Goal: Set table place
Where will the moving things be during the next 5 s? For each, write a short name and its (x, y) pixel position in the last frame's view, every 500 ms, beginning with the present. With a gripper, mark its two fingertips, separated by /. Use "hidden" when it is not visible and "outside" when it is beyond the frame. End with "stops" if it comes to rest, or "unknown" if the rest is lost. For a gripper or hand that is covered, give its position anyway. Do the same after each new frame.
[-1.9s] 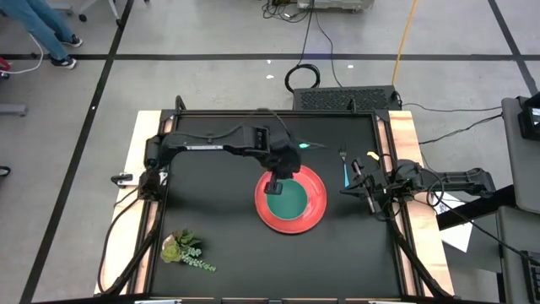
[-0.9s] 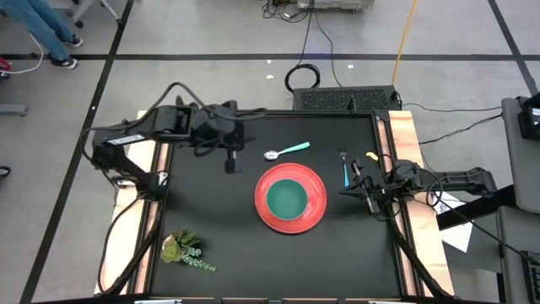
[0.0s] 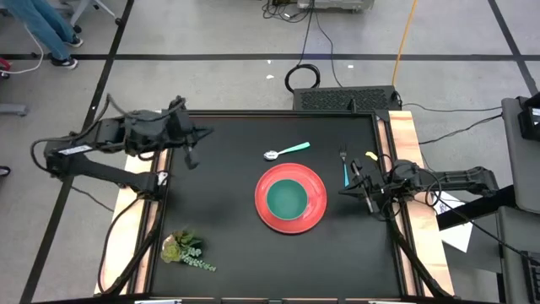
left gripper: (213, 131)/(213, 128) (209, 142)/(209, 139) (204, 151)/(204, 149) (209, 169)/(209, 167) (213, 176)/(213, 174) stops
right gripper: (337, 193)/(337, 192) (337, 193)/(337, 192) (337, 193)/(337, 192) (337, 193)/(337, 192) (337, 194)/(337, 192) (337, 194)/(337, 192) (337, 193)/(337, 191) (338, 164)/(339, 162) (338, 151)/(339, 148) (335, 153)/(337, 150) (336, 158)/(339, 152)

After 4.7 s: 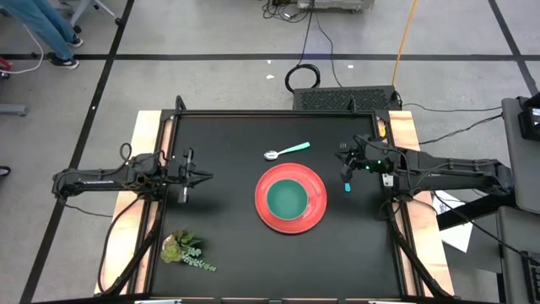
right gripper: (334, 155)/(337, 151) (336, 159)/(340, 152) (338, 164)/(343, 153) (339, 167)/(346, 154) (340, 168)/(348, 156) (341, 169)/(349, 157) (341, 170)/(351, 160) (343, 170)/(351, 161) (344, 168)/(350, 163) (343, 165)/(347, 163) (343, 162)/(346, 160)

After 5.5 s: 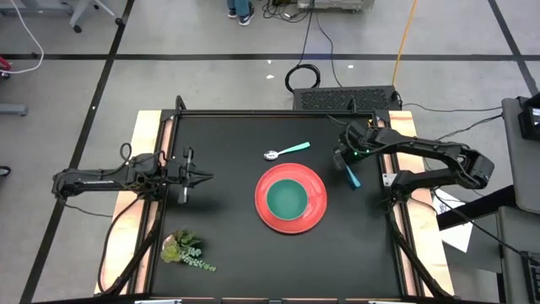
fork with blue handle: (347, 166) (334, 162) (324, 157) (326, 160) (328, 166) (329, 178) (330, 185) (329, 194) (330, 198) (327, 196) (324, 193)
right gripper: (342, 162)/(345, 160) (328, 155)/(332, 152) (317, 151)/(320, 149) (320, 155)/(322, 153) (322, 162)/(323, 159) (323, 176)/(323, 173) (324, 185)/(324, 182) (325, 194)/(325, 192) (326, 198)/(326, 195) (325, 192)/(325, 190) (323, 184)/(323, 182)

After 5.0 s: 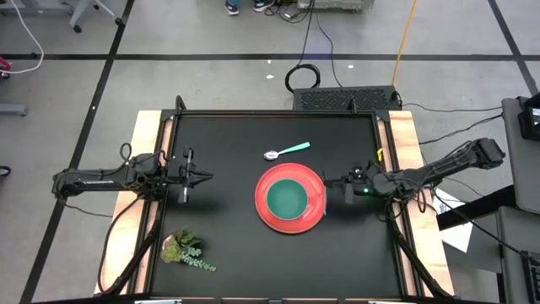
fork with blue handle: (324, 193) (323, 186) (323, 186) (318, 185) (314, 185) stops
right gripper: (323, 184)/(323, 182) (321, 180)/(321, 177) (321, 182)/(321, 179) (316, 181)/(317, 178) (311, 182)/(313, 180) stops

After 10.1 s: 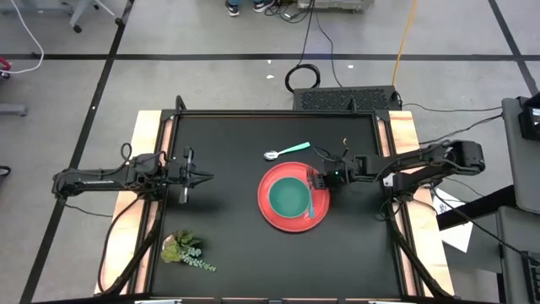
right gripper: (308, 183)/(313, 176) (306, 183)/(310, 177) (303, 183)/(307, 178) (301, 183)/(304, 180) (303, 182)/(305, 179) (309, 180)/(309, 177) (326, 175)/(326, 172) (331, 177)/(331, 175) (334, 177)/(334, 174) (340, 181)/(340, 179) (343, 181)/(343, 178)

